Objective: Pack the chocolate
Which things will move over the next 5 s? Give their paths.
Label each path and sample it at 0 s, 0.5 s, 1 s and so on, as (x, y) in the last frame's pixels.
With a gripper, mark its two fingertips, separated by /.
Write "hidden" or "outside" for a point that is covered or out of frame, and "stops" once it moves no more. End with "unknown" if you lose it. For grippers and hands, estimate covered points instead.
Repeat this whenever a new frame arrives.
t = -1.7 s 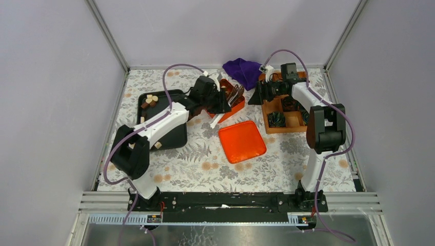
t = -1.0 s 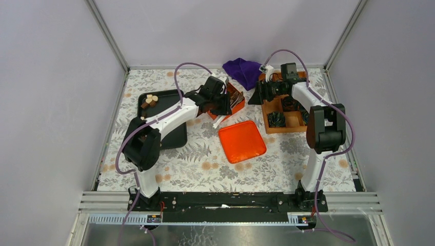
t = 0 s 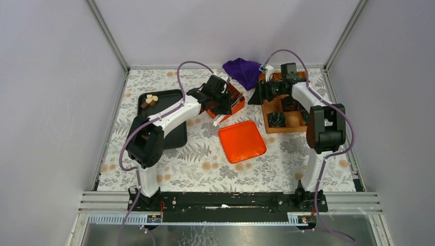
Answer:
metal tongs with white handle: (228, 110) (220, 108) (207, 108) (174, 112) (148, 116) (148, 113) (148, 110) (149, 109) (151, 109) (152, 108) (154, 106)
robot's left gripper: (223, 112)/(230, 112) (223, 109)/(229, 110) (202, 109)/(208, 109) (158, 120)/(164, 117) (150, 124)/(155, 121) (148, 119)/(154, 116) (147, 118)/(153, 115) (148, 116)/(155, 113) (151, 117)/(157, 114) (152, 115)/(158, 113) (154, 113)/(160, 111)

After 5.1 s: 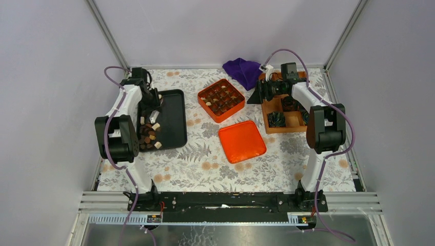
metal tongs with white handle: (155, 106) (157, 105) (159, 106) (162, 110) (171, 111) (184, 110) (192, 112) (198, 114) (203, 111) (208, 106) (210, 104)
orange chocolate box: (222, 101) (222, 101) (222, 101) (222, 101) (222, 101) (222, 101) (222, 101) (222, 101) (220, 92) (217, 80) (217, 82)
robot's left gripper: (155, 114)/(161, 112) (156, 112)/(163, 110) (159, 112)/(164, 111) (159, 111)/(164, 109) (172, 116)/(177, 114) (188, 114)/(192, 112) (193, 115)/(197, 114) (199, 118)/(203, 117) (203, 114)/(207, 114) (207, 110)/(212, 110) (211, 108)/(215, 109)
robot's right gripper: (248, 102)/(254, 99) (248, 102)/(254, 99) (248, 102)/(254, 99) (248, 102)/(254, 99) (247, 96)/(254, 91) (233, 97)/(240, 90) (235, 96)/(239, 93) (236, 92)/(236, 92) (233, 81)/(233, 81) (230, 65)/(230, 65) (229, 68)/(229, 68)

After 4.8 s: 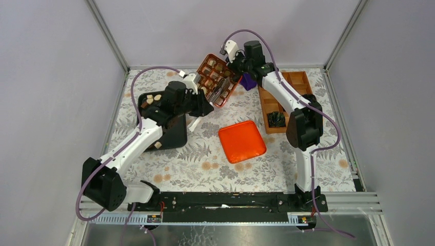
metal tongs with white handle: (209, 105) (211, 103) (213, 103) (212, 104) (211, 105) (211, 106) (209, 108) (199, 111) (176, 115) (160, 115) (150, 118)
orange chocolate box: (217, 80) (218, 84) (218, 87) (218, 88) (217, 88) (218, 88) (218, 89) (215, 90) (219, 100) stops
robot's left gripper: (209, 108)/(214, 108) (212, 106)/(217, 107) (213, 106)/(218, 106) (212, 106)/(218, 107) (212, 108)/(217, 109) (211, 110)/(217, 111) (210, 109)/(216, 110) (198, 111)/(205, 112) (174, 117)/(182, 116) (155, 122)/(162, 119) (150, 122)/(156, 119)
robot's right gripper: (229, 67)/(229, 67) (230, 72)/(230, 72) (229, 75)/(229, 75) (229, 75)/(229, 75) (229, 75)/(229, 75) (229, 75)/(229, 75) (229, 77)/(229, 77) (230, 78)/(230, 78) (234, 93)/(234, 93) (232, 95)/(238, 93) (236, 93)/(244, 89)

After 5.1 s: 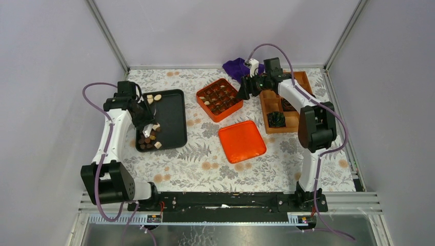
metal tongs with white handle: (150, 120) (148, 134) (149, 135) (150, 132) (152, 130) (154, 131) (155, 132) (156, 131) (157, 130) (156, 130) (156, 126)
robot's left gripper: (149, 126)/(156, 123) (151, 142)/(156, 140) (153, 145)/(160, 142) (156, 140)/(161, 137) (157, 135)/(161, 133) (155, 139)/(161, 136) (156, 140)/(161, 138) (157, 139)/(162, 137) (163, 132)/(167, 131) (157, 135)/(161, 134) (151, 128)/(158, 127)

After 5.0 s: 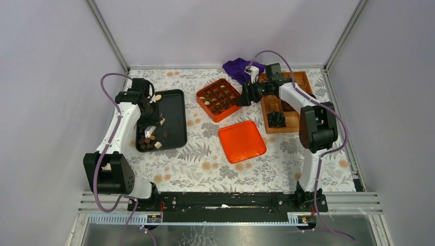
metal tongs with white handle: (156, 126) (156, 125) (156, 125) (164, 116) (200, 106) (210, 110) (212, 114) (211, 115) (196, 114) (158, 122) (149, 126)
white chocolate piece: (162, 121) (162, 122) (162, 122) (176, 106) hidden hidden (224, 107) stops
robot's left gripper: (151, 128)/(158, 127) (150, 127)/(159, 127) (153, 127)/(157, 127) (165, 119)/(169, 118) (200, 109)/(203, 109) (213, 112)/(216, 112) (210, 115)/(214, 116) (209, 115)/(215, 116) (200, 113)/(207, 113) (155, 126)/(161, 124) (146, 131)/(152, 128)

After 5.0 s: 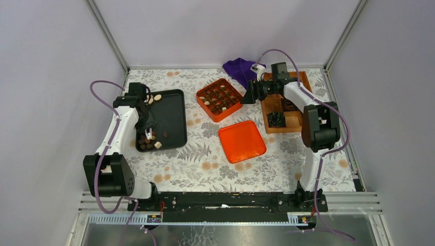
metal tongs with white handle: (148, 126) (148, 129) (150, 128) (150, 128) (151, 128) (151, 127) (152, 126) (176, 118) (201, 117) (204, 116) (206, 117)
robot's left gripper: (146, 131)/(152, 128) (145, 132)/(152, 129) (147, 131)/(154, 128) (147, 131)/(155, 128) (149, 130)/(156, 127) (149, 131)/(156, 128) (151, 131)/(157, 128) (173, 120)/(178, 118) (201, 119)/(206, 118) (203, 118)/(209, 118) (202, 120)/(209, 120)

